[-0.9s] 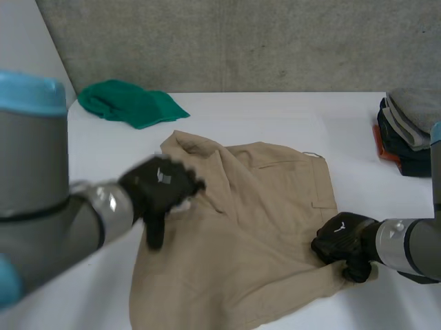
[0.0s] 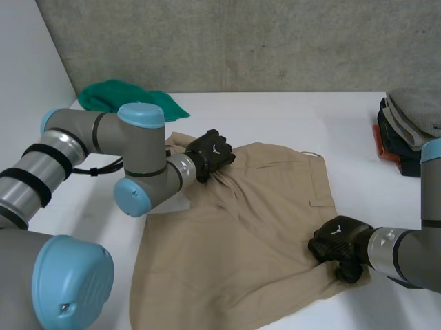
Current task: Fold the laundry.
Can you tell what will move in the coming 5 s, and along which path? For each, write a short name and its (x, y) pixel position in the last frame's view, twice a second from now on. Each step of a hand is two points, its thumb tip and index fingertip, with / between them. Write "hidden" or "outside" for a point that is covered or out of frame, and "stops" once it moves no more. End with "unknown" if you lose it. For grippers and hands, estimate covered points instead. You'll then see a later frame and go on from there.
khaki shorts: (238, 238) (238, 238) (238, 238) (238, 238) (238, 238) (236, 237) (229, 228) (227, 222) (231, 219) (232, 216) (238, 205)
left black-gloved robot hand: (203, 180)/(229, 162) (172, 185)/(196, 165) (148, 190)/(171, 167) (154, 193)/(179, 167) (161, 196)/(186, 166) (161, 199)/(186, 165) (134, 201)/(155, 159) (132, 251)/(154, 204) (163, 326)/(189, 278) (177, 308)/(201, 265) (153, 227)/(169, 204)
right black-gloved robot hand: (340, 276)/(320, 260) (340, 276)/(320, 260) (341, 276)/(321, 260) (342, 275)/(321, 259) (343, 275)/(322, 259) (341, 269)/(320, 254) (324, 245)/(306, 231) (319, 225)/(306, 211) (327, 216)/(318, 201) (327, 218)/(316, 203) (327, 225)/(315, 209)

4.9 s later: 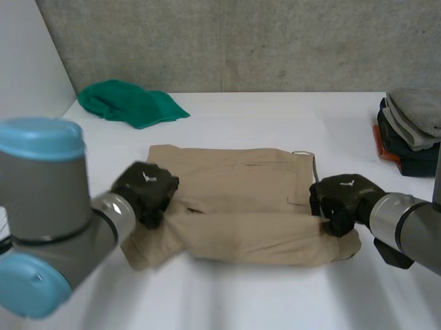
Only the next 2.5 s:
khaki shorts: (238, 206) (238, 199) (238, 196) (239, 199) (240, 207) (241, 217)
left black-gloved robot hand: (153, 224)/(167, 204) (153, 240)/(174, 203) (153, 242)/(176, 201) (152, 221)/(169, 195) (145, 225)/(161, 205) (135, 253)/(155, 231)
right black-gloved robot hand: (329, 230)/(316, 214) (319, 205)/(310, 188) (315, 197)/(307, 180) (319, 211)/(309, 194) (328, 227)/(312, 209) (339, 245)/(315, 225)

